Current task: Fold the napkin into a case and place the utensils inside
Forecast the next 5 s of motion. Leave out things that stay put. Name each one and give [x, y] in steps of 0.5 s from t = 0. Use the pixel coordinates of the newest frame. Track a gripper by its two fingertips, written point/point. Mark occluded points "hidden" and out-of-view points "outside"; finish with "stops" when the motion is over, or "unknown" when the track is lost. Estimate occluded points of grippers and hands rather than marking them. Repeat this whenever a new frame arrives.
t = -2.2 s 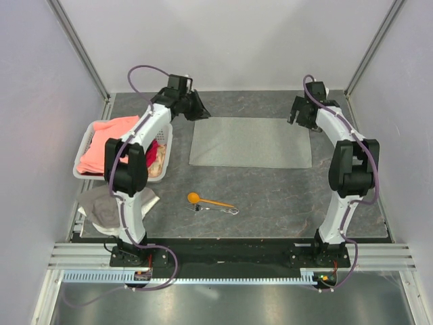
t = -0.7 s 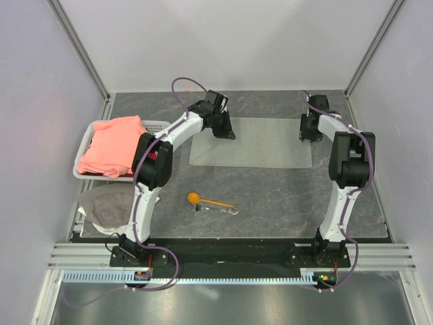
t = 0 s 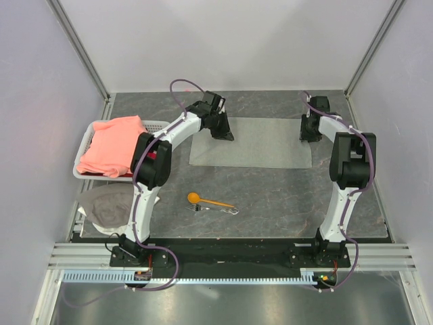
grey napkin: [251, 143] [250, 144] [260, 148] [271, 154] [267, 158] [254, 160] [250, 161] [248, 161] [246, 161] stops
robot's left gripper: [232, 139]/[233, 139] [228, 138]/[228, 138] [234, 146]/[234, 146] [252, 158]/[252, 158] [222, 148]/[222, 148] [222, 156]/[222, 156] [222, 156]/[222, 156] [222, 156]/[222, 156] [222, 156]/[222, 156] [217, 158]/[217, 158] [210, 151]/[211, 151]
robot's right gripper: [302, 141]/[308, 141] [303, 141]/[303, 141] [312, 142]/[312, 142] [325, 142]/[325, 142] [299, 142]/[299, 142] [253, 148]/[253, 148] [242, 150]/[242, 150] [234, 147]/[234, 147] [225, 151]/[225, 151] [222, 154]/[222, 154] [223, 147]/[240, 148]

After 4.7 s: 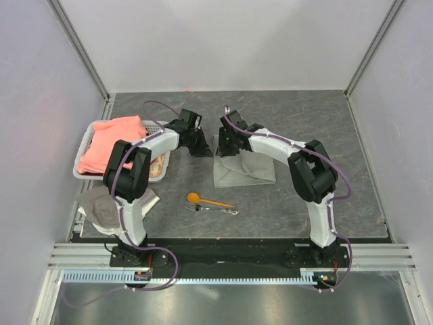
grey napkin: [244, 161] [244, 161] [244, 161] [243, 161] [241, 160] [243, 160] [241, 177] [242, 172] [244, 163] stops
robot's left gripper: [212, 155]/[212, 155] [217, 152]/[218, 152] [227, 151]/[227, 151] [223, 144]/[223, 144] [221, 146]/[222, 145] [231, 168]/[231, 168] [250, 190]/[253, 189] [230, 170]/[232, 170] [234, 162]/[236, 161] [217, 177]/[224, 175] [212, 186]/[218, 184]
robot's right gripper: [217, 154]/[222, 154] [237, 139]/[254, 141] [234, 157]/[246, 159] [233, 163]/[233, 163] [229, 176]/[242, 176] [261, 175]/[270, 177] [257, 144]/[270, 145] [258, 163]/[271, 165] [253, 147]/[263, 149] [266, 164]/[284, 168] [274, 172]/[287, 177]

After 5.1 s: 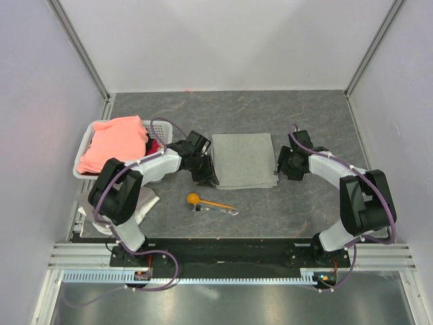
robot's left gripper: [213, 186]/[218, 183] [214, 185]/[220, 183] [216, 184]/[221, 183] [219, 184]/[219, 184] [217, 188]/[217, 188] [216, 189]/[216, 189] [216, 190]/[216, 190] [215, 192]/[215, 192] [216, 191]/[216, 191] stops
robot's right gripper: [275, 173]/[288, 177] [277, 175]/[284, 177] [276, 178]/[281, 180] [277, 179]/[277, 180] [278, 180]/[278, 180] [277, 188]/[279, 188] [273, 188]/[281, 193] [274, 188]/[279, 194] [274, 189]/[277, 192] stops

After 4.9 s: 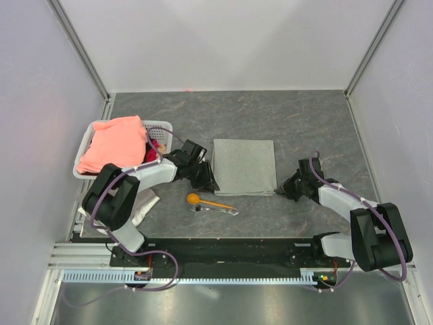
grey napkin: [244, 167] [244, 167] [242, 163] [242, 162] [242, 162] [241, 165] [241, 165] [241, 165] [239, 163] stops
robot's left gripper: [214, 191]/[219, 189] [218, 187]/[218, 187] [225, 135]/[225, 135] [223, 110]/[223, 110] [215, 154]/[215, 154] [216, 168]/[216, 168] [214, 163]/[214, 163] [213, 163]/[213, 163] [211, 171]/[211, 171] [212, 171]/[212, 171] [218, 164]/[218, 164]
robot's right gripper: [276, 192]/[276, 192] [276, 191]/[276, 191] [273, 154]/[273, 154] [271, 117]/[271, 117] [271, 139]/[271, 139] [263, 172]/[263, 172] [255, 181]/[256, 182] [254, 182]/[259, 186] [253, 180]/[256, 182] [254, 175]/[254, 175] [268, 165]/[268, 165]

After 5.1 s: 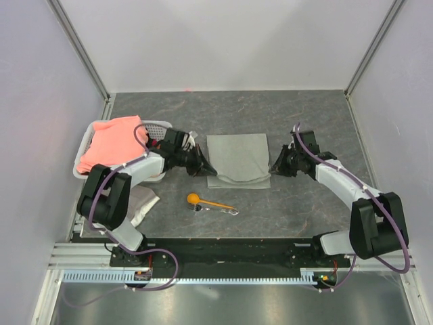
grey napkin: [238, 162] [238, 163] [237, 164] [237, 165] [237, 165] [237, 165] [237, 165] [237, 160] [237, 151] [237, 155] [237, 163]
robot's left gripper: [216, 173]/[216, 173] [211, 190]/[215, 187] [207, 191]/[215, 187] [206, 193]/[214, 188] [208, 195]/[215, 191] [209, 191]/[213, 189] [213, 188]/[213, 188] [218, 116]/[218, 116] [215, 106]/[215, 106] [211, 139]/[211, 139] [213, 172]/[213, 172]
robot's right gripper: [270, 171]/[270, 171] [266, 185]/[279, 189] [267, 182]/[275, 186] [269, 182]/[273, 184] [270, 184]/[270, 184] [270, 184]/[270, 184] [269, 184]/[269, 184] [265, 131]/[265, 131] [259, 99]/[259, 99] [263, 133]/[263, 133] [265, 172]/[265, 172]

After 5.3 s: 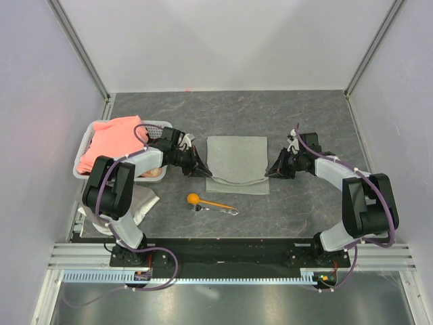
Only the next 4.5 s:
grey napkin: [237, 165] [237, 167] [237, 169] [237, 171] [237, 172] [237, 173] [237, 174] [237, 175] [238, 174] [244, 168]
robot's left gripper: [211, 175]/[211, 175] [209, 182]/[209, 182] [207, 185]/[207, 185] [207, 190]/[207, 190] [206, 192]/[206, 192] [206, 187]/[206, 187] [207, 196]/[207, 196] [206, 199]/[208, 198] [212, 183]/[213, 182] [217, 187]/[217, 187]
robot's right gripper: [267, 175]/[267, 175] [267, 181]/[267, 181] [267, 183]/[267, 183] [266, 190]/[266, 190] [266, 193]/[266, 193] [267, 182]/[267, 182] [269, 190]/[269, 190] [269, 193]/[271, 194] [264, 177]/[272, 179] [263, 178]/[265, 179]

